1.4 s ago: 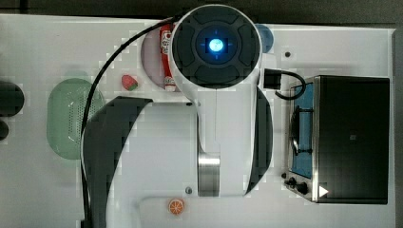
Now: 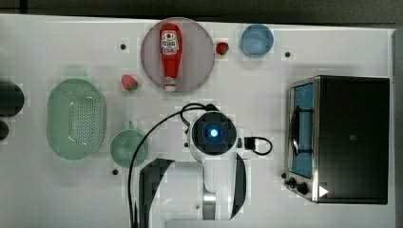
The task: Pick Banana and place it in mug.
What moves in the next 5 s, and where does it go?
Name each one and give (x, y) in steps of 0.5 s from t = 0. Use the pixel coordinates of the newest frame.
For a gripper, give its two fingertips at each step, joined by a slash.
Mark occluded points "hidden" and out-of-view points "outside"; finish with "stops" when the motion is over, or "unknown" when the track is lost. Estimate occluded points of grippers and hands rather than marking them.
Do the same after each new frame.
gripper: (221, 163)/(198, 141) (227, 155)/(202, 142) (237, 140)/(212, 130) (225, 146)/(202, 139) (219, 138)/(208, 135) (223, 136)/(212, 132) (228, 144)/(214, 140) (204, 145)/(189, 140) (125, 166)/(110, 161) (109, 163)/(96, 157) (131, 169)/(113, 158)

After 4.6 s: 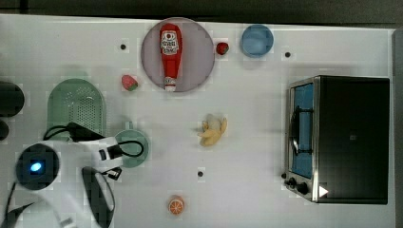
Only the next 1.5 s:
gripper: (111, 165)/(99, 159) (133, 169)/(114, 157) (132, 155)/(106, 137) (145, 145)/(116, 121)

